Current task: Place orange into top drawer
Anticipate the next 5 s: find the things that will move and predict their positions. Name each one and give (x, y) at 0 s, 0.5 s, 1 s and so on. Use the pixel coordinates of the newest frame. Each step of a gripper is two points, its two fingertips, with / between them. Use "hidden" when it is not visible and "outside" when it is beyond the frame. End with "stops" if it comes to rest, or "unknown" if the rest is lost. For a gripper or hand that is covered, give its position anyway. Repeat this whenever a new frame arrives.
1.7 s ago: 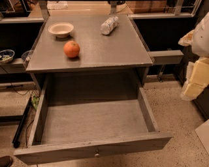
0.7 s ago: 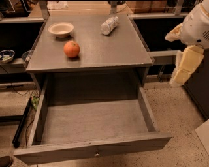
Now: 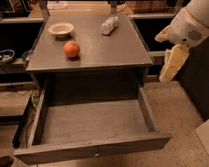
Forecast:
robot gripper: (163, 80)/(156, 39) (150, 76)/(144, 38) (137, 73)/(133, 37) (129, 70)/(125, 36) (125, 70)/(122, 37) (112, 63)/(108, 35) (106, 61)/(102, 34) (100, 58)/(96, 32) (94, 56)/(90, 30) (92, 57)/(89, 31) (90, 58)/(87, 34)

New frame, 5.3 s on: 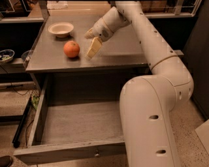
robot gripper: (88, 58)/(85, 36) (82, 58)/(79, 37) (77, 58)/(74, 37) (76, 59)/(72, 38) (75, 60)/(72, 38) (74, 62)/(70, 40) (72, 62)/(67, 39) (71, 62)/(67, 42) (69, 62)/(66, 46) (67, 61)/(65, 48) (67, 61)/(65, 48)

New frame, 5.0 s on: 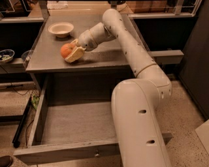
orange: (69, 52) (69, 51) (68, 49) (68, 45) (69, 41) (74, 40) (81, 42) (88, 48) (95, 58) (97, 65) (99, 71)
robot gripper: (67, 61)/(65, 48) (66, 60)/(65, 47) (66, 58)/(65, 45) (67, 55)/(65, 41) (68, 51)/(66, 37) (72, 51)/(71, 35) (79, 53)/(78, 37) (85, 60)/(85, 42) (91, 70)/(92, 51) (93, 77)/(94, 58) (95, 83)/(96, 65)

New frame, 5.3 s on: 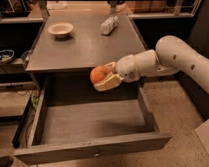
orange: (101, 76) (100, 84) (100, 88) (98, 91) (98, 95) (98, 99) (98, 104) (97, 105) (96, 108) (95, 111) (94, 113)
robot gripper: (96, 88)/(98, 70) (96, 96)/(97, 78) (96, 99)/(97, 82) (94, 102)/(95, 85) (94, 105)/(95, 89) (94, 109)/(95, 94) (94, 114)/(95, 99) (94, 115)/(94, 100) (93, 118)/(93, 103) (93, 121)/(93, 106) (91, 123)/(91, 109)

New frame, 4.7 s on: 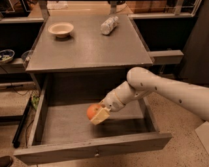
orange: (95, 112) (93, 114) (92, 115) (92, 118) (92, 119) (92, 119) (93, 120) (93, 118) (93, 113) (93, 115) (93, 116)
robot gripper: (92, 122)/(92, 108) (90, 124)/(91, 109) (88, 125)/(90, 110) (88, 128)/(90, 114) (88, 128)/(90, 114) (89, 129)/(90, 115) (89, 130)/(91, 116) (89, 128)/(91, 114) (89, 122)/(91, 108) (89, 124)/(91, 110) (89, 126)/(91, 112)

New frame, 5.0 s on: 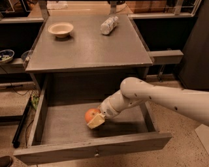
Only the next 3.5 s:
orange: (93, 116) (93, 118) (93, 120) (93, 121) (93, 121) (93, 121) (89, 126) (85, 130)
robot gripper: (89, 126)/(91, 112) (89, 128)/(90, 113) (89, 130)/(90, 116) (89, 130)/(91, 116) (89, 130)/(91, 116) (89, 130)/(91, 116) (89, 134)/(92, 115) (88, 137)/(93, 114)

